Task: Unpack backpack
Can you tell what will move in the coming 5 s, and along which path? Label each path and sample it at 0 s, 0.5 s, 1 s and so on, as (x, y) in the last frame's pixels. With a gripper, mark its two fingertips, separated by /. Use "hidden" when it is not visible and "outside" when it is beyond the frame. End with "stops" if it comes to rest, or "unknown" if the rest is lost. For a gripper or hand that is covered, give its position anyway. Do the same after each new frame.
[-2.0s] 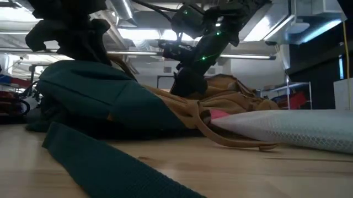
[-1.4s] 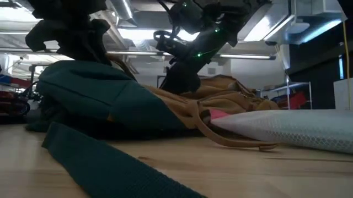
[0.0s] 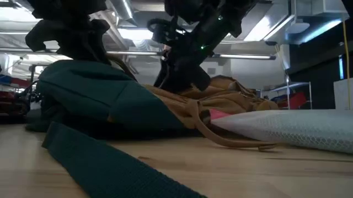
green and tan backpack: (154, 103) (148, 103) (145, 103) stops
black cable: hidden hidden hidden hidden hidden hidden hidden hidden hidden (159, 83) (153, 53)
right gripper: (152, 91)/(162, 96) (139, 93)/(153, 98) (134, 92)/(146, 97) (133, 90)/(139, 93) (132, 87)/(136, 89) (144, 94)/(148, 96) (159, 100)/(163, 101) (165, 101)/(170, 102) (166, 100)/(170, 101) (164, 74)/(168, 75) (174, 31)/(178, 32)

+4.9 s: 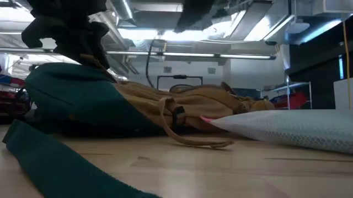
black cable: (152, 58) (160, 36) hidden (270, 98) (287, 127) (288, 124) stops
left gripper: (110, 69)/(106, 71) (110, 69)/(106, 71) (110, 68)/(106, 70) (111, 67)/(107, 69) (112, 66)/(108, 68) (114, 65)/(109, 68) (115, 64)/(109, 68) (134, 71)/(128, 78) (153, 78)/(146, 87) (167, 68)/(162, 82) (174, 62)/(171, 76)
right gripper: (174, 31)/(178, 32) outside outside (274, 45)/(276, 47) (277, 83)/(280, 86) (269, 70)/(271, 73) (260, 57)/(263, 60) (256, 64)/(258, 67) (251, 70)/(254, 73) (249, 73)/(252, 76) (247, 79)/(250, 82)

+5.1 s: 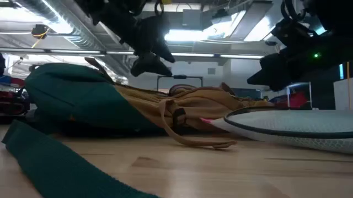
green and tan backpack: (145, 103) (145, 103) (145, 103) (145, 103) (146, 103) (157, 105) (158, 105) (158, 104) (158, 104) (157, 105) (155, 105)
left gripper: (175, 62)/(172, 75) (178, 61)/(175, 74) (173, 72)/(170, 82) (168, 90)/(159, 96) (171, 100)/(150, 100) (179, 102)/(161, 101) (182, 101)/(171, 102) (182, 100)/(176, 102) (176, 100)/(171, 101) (167, 102)/(162, 103) (166, 103)/(162, 103)
right gripper: (247, 80)/(250, 84) (247, 82)/(250, 85) (246, 82)/(250, 85) (245, 81)/(248, 84) (244, 80)/(248, 84) (244, 81)/(248, 84) (244, 81)/(247, 85) (231, 74)/(235, 78) (215, 75)/(219, 79) (213, 101)/(218, 104) (210, 105)/(216, 108)

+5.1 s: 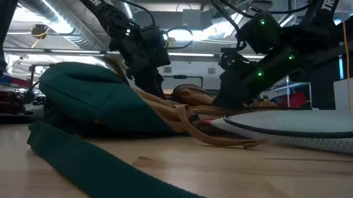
left gripper: (166, 103)/(162, 103) (161, 103)/(156, 103) (163, 99)/(159, 99) (168, 93)/(163, 94) (168, 87)/(164, 88) (168, 89)/(160, 89) (175, 99)/(157, 99) (183, 101)/(165, 103) (189, 98)/(173, 101) (186, 94)/(176, 97) (180, 87)/(176, 88)
right gripper: (210, 107)/(215, 109) (208, 107)/(213, 109) (207, 107)/(213, 109) (207, 106)/(212, 109) (206, 106)/(211, 109) (205, 106)/(210, 109) (204, 106)/(210, 108) (205, 105)/(210, 108) (205, 105)/(211, 107) (206, 100)/(211, 103) (203, 89)/(208, 92)

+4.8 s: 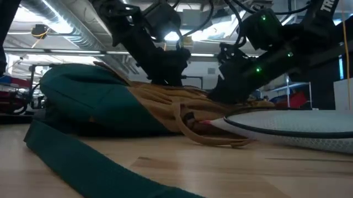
green and tan backpack: (153, 103) (152, 102) (152, 102) (152, 102) (152, 102) (152, 102) (152, 102) (152, 102) (152, 102) (152, 102) (135, 103)
teal tablet: hidden (185, 66) (187, 38) (206, 23) (236, 30) (255, 42) (275, 74) (288, 117) (290, 127) stops
left gripper: (183, 92)/(177, 93) (178, 81)/(174, 83) (179, 48)/(176, 50) (195, 34)/(194, 37) (220, 43)/(220, 46) (237, 58)/(238, 63) (237, 58)/(234, 66) (230, 48)/(225, 57) (212, 58)/(210, 64) (180, 85)/(171, 87) (153, 93)/(142, 93)
right gripper: (206, 97)/(211, 101) (200, 80)/(205, 83) (205, 56)/(210, 60) outside outside outside outside outside (261, 14)/(264, 18) (247, 35)/(249, 39) (243, 40)/(245, 44)

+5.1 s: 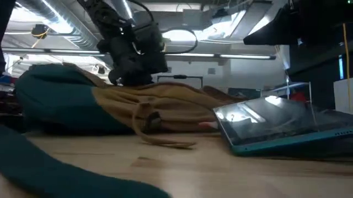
green and tan backpack: (131, 103) (122, 102) (121, 102) (116, 102) (111, 102) (124, 101) (126, 100) (120, 99) (109, 97) (106, 97) (110, 99)
teal tablet: (288, 127) (288, 127) (286, 127) (280, 128) stops
left gripper: (148, 93)/(137, 93) (158, 84)/(150, 86) (178, 84)/(174, 86) (176, 96)/(170, 97) (170, 96)/(164, 97) (174, 95)/(168, 96) (174, 93)/(169, 94) (178, 89)/(172, 91) (180, 87)/(174, 89) (174, 89)/(168, 91) (174, 91)/(169, 93)
right gripper: (243, 40)/(245, 44) (234, 55)/(237, 59) (219, 93)/(224, 95) (211, 111)/(218, 113) (201, 112)/(209, 114) (203, 102)/(208, 105) (206, 100)/(210, 102) (205, 97)/(209, 100) (199, 90)/(203, 92) (197, 87)/(202, 90) (206, 96)/(210, 98)

